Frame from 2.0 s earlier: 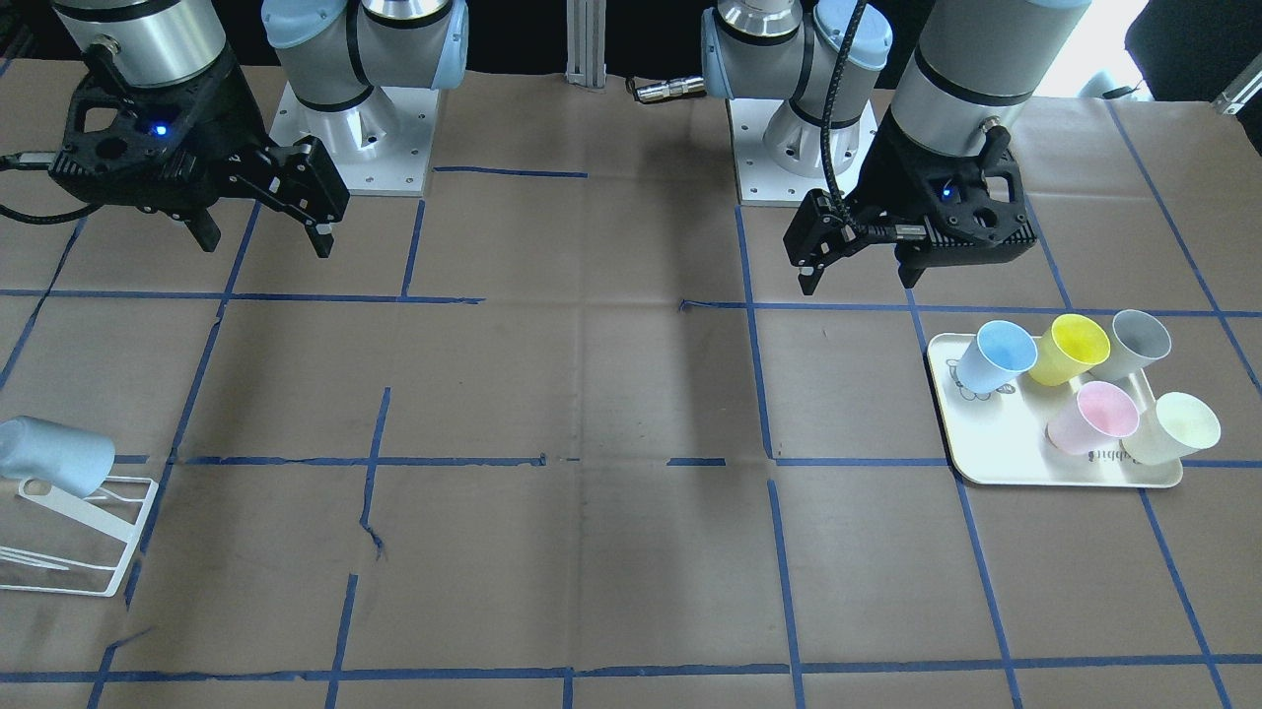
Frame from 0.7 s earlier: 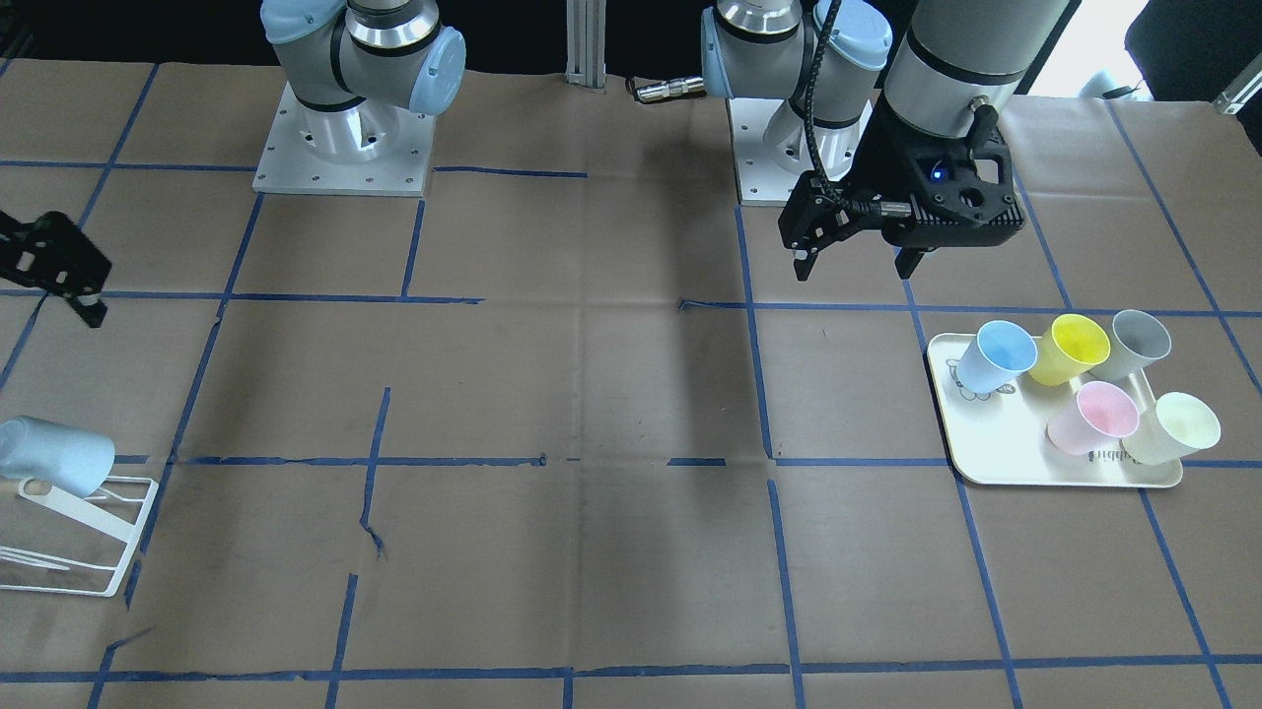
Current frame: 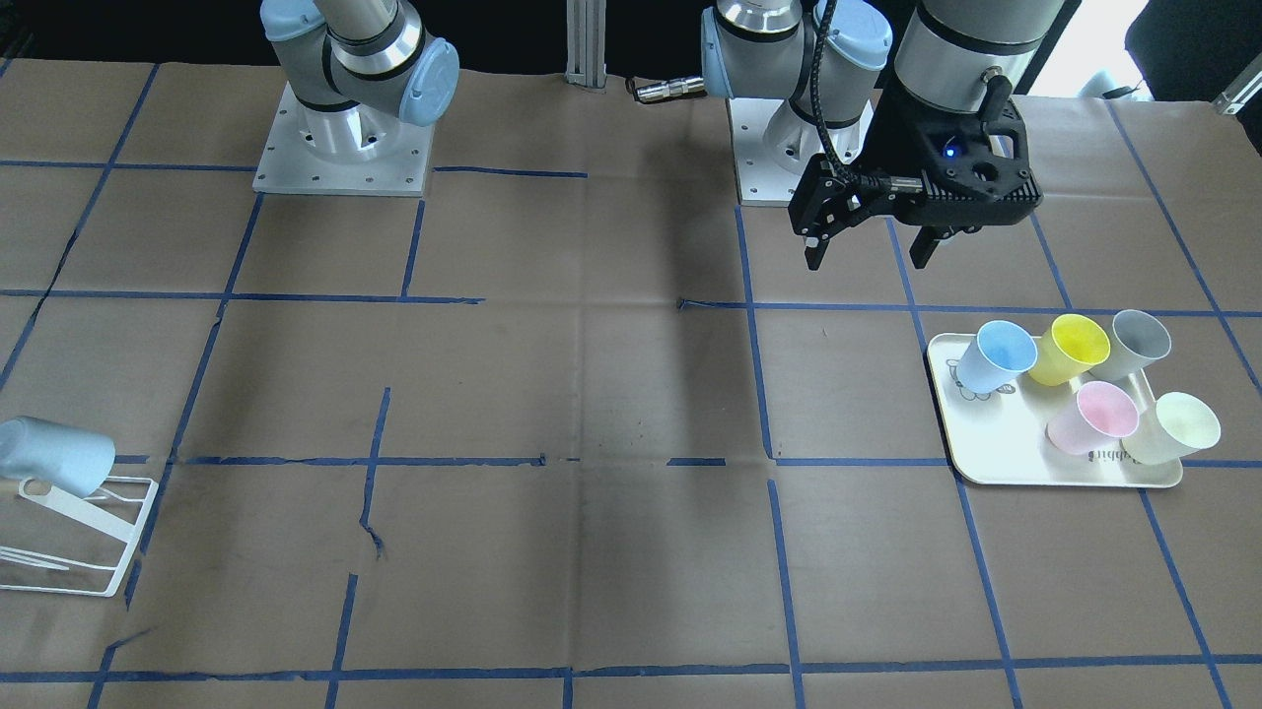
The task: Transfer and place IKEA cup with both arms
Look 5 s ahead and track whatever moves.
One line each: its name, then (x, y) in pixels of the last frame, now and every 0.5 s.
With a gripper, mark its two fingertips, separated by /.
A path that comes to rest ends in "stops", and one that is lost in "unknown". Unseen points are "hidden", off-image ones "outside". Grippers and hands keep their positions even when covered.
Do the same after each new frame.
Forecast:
light blue cup: (55, 455) (55, 455) (57, 456) (58, 456) (59, 457) (60, 458) (61, 459) (65, 459) (51, 455) (36, 451) (30, 421)
robot's right gripper: outside (33, 431)/outside (67, 429)/outside (76, 431)/outside (85, 431)/outside (92, 431)/(6, 444) (86, 440)/outside (79, 446)/(8, 456) (66, 445)/outside (35, 440)/outside (11, 416)/outside

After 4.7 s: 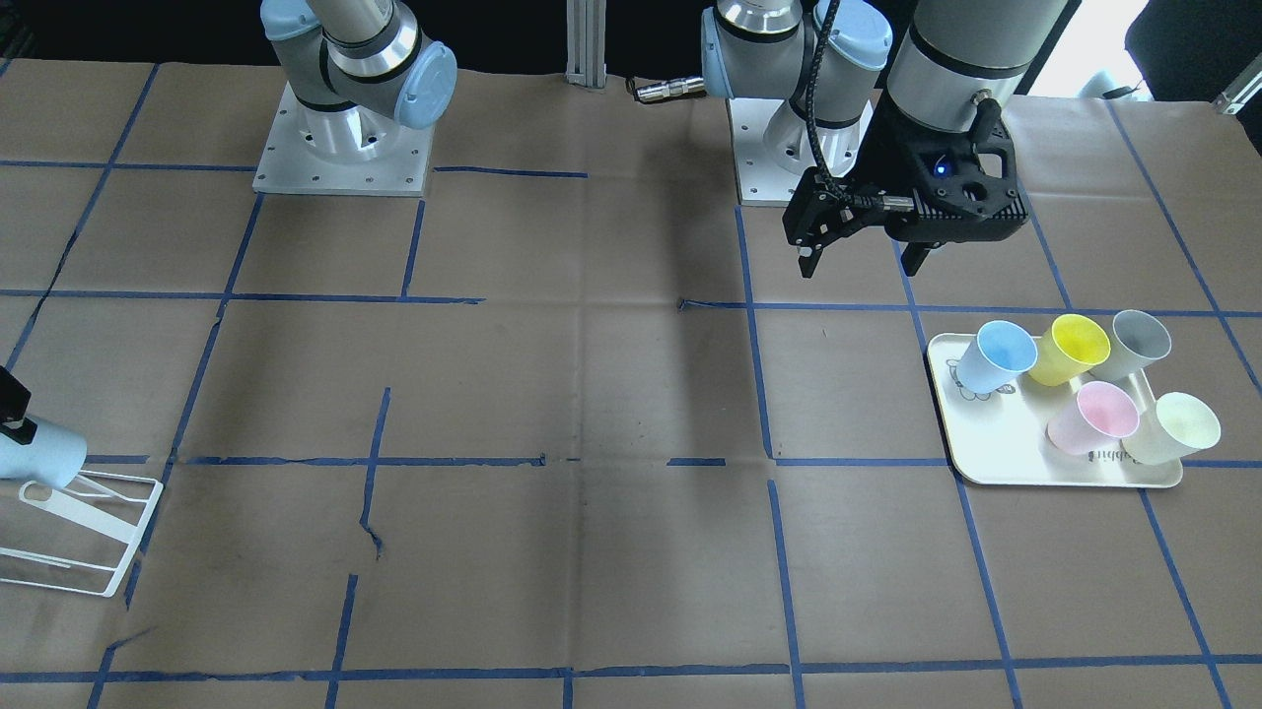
light blue cup: (30, 449) (30, 401) (133, 341) (291, 276) (448, 211) (520, 184) (542, 179) (551, 177) stops
robot's left gripper: (901, 270)/(808, 271) (899, 270)/(806, 270) (884, 266)/(796, 260) (904, 249)/(821, 226) (899, 243)/(835, 198) (817, 228)/(783, 161) (763, 193)/(745, 106) (706, 180)/(685, 90) (643, 192)/(619, 103) (602, 177)/(574, 93) (577, 145)/(568, 122)
robot's right gripper: (27, 434)/outside (10, 388)/outside (97, 293)/(38, 310) (256, 209)/(233, 242) (412, 169)/(414, 211) (512, 154)/(515, 197) stops

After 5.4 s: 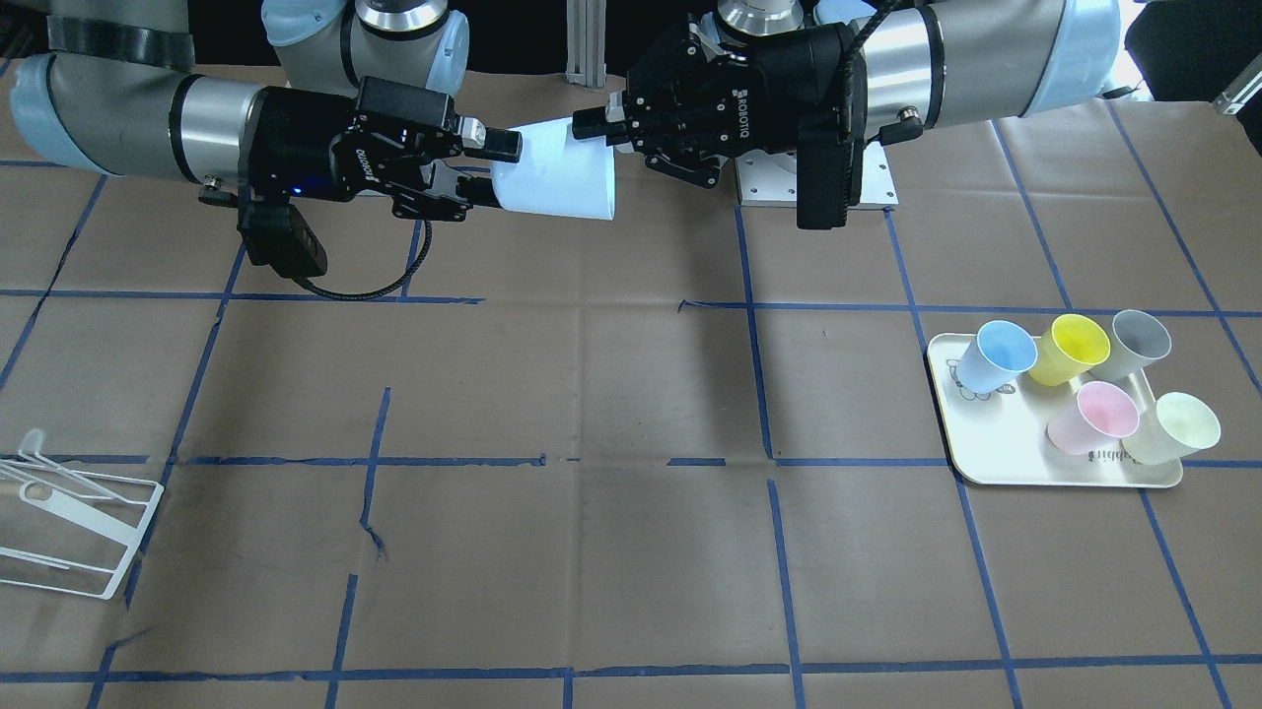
light blue cup: (556, 169) (560, 160) (696, 223) (833, 286) (951, 345) (1024, 390) (1023, 400) (1018, 409) (1014, 409) stops
robot's left gripper: (573, 131)/(571, 126) (573, 123)/(572, 119) (619, 181)/(617, 179) (778, 289)/(775, 288) (946, 335)/(942, 335) (1004, 398)/(1001, 398) (996, 423)/(993, 423) (999, 411)/(995, 411) (999, 410)/(988, 411) (1030, 408)/(975, 409) (1051, 369)/(971, 368)
robot's right gripper: (521, 151)/(523, 193) (504, 138)/(509, 199) (420, 176)/(434, 233) (365, 212)/(357, 263) (389, 259)/(327, 283) (367, 269)/(271, 267) (343, 273)/(242, 263) (336, 273)/(234, 262) (321, 275)/(219, 261) stops

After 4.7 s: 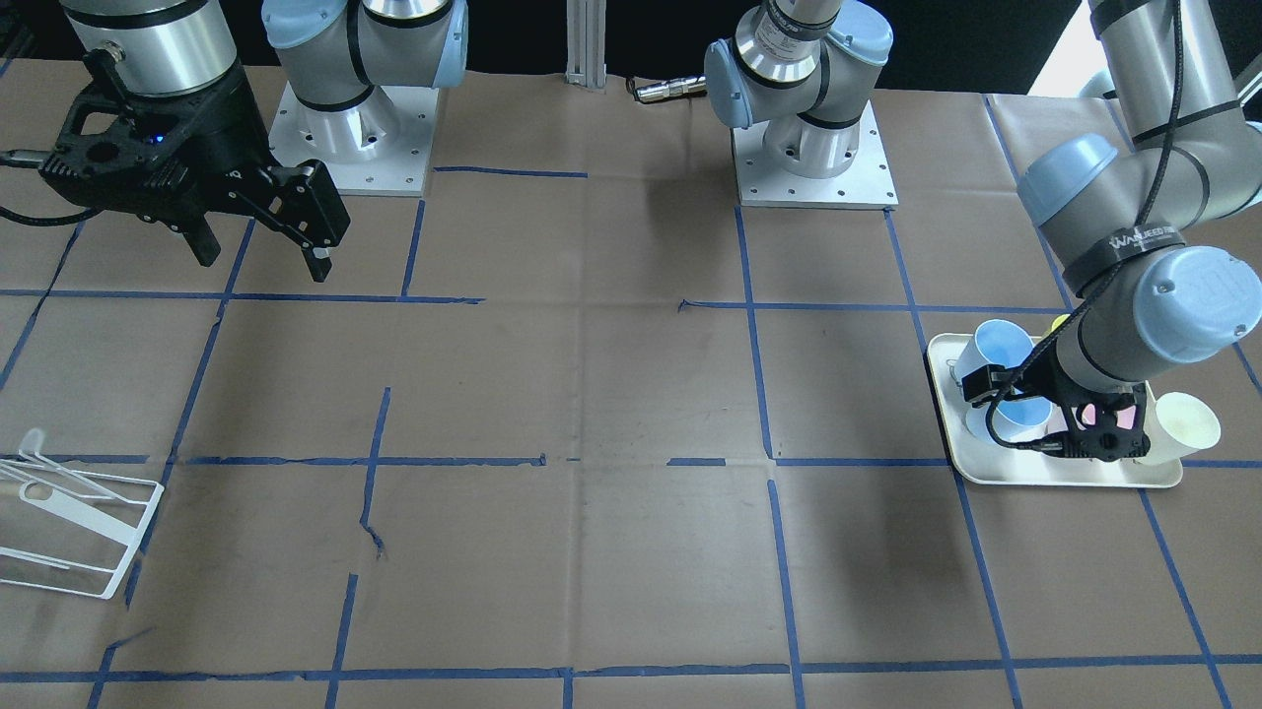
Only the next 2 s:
robot's left gripper: (1050, 397)/(975, 398) (1038, 343)/(952, 337) (966, 290)/(867, 273) (926, 257)/(830, 243) (918, 242)/(823, 233)
robot's right gripper: (319, 275)/(218, 261) (319, 275)/(218, 261) (319, 275)/(218, 261) (345, 254)/(246, 244) (343, 248)/(244, 238)

